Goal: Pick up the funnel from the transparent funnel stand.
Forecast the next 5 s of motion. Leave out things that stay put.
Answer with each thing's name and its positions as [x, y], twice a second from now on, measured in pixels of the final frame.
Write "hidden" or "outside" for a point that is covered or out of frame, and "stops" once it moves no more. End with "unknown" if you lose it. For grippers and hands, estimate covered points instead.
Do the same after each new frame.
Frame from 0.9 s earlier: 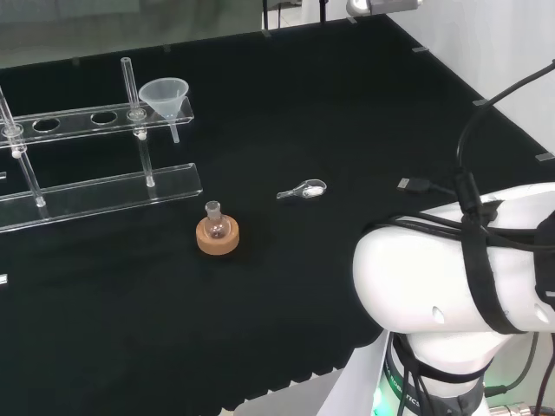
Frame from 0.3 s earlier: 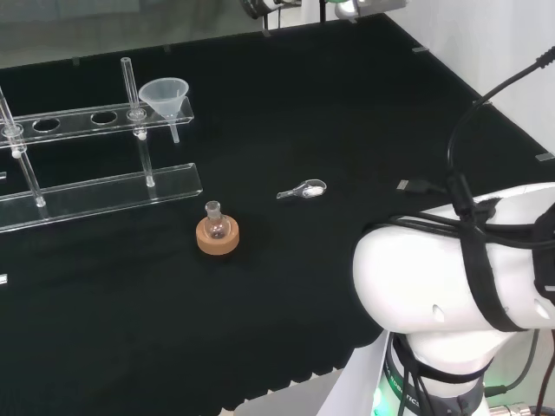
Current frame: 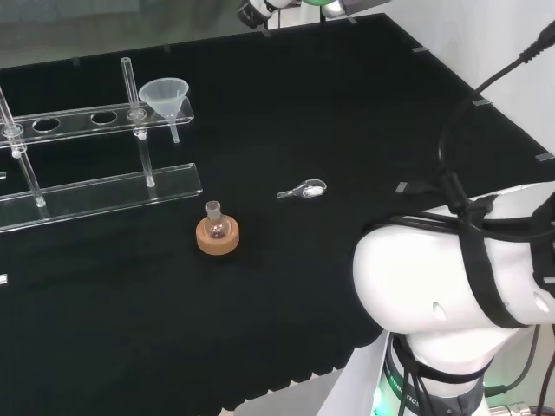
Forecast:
robot's hand: outside outside outside [174, 20] [164, 36] [142, 65] [140, 73] [149, 84] [147, 95] [139, 95] [157, 102]

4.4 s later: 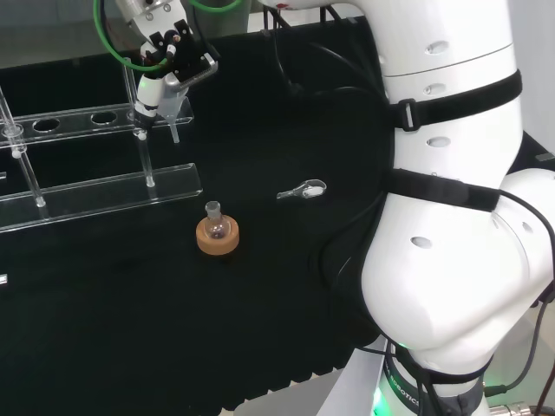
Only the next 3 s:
translucent plastic funnel: [166, 101] [165, 101] [165, 101] [165, 101] [160, 71] [156, 41] [154, 23]
robot's hand: [139, 94] [156, 102] [165, 104] [167, 100] [165, 84] [164, 53] [167, 15]

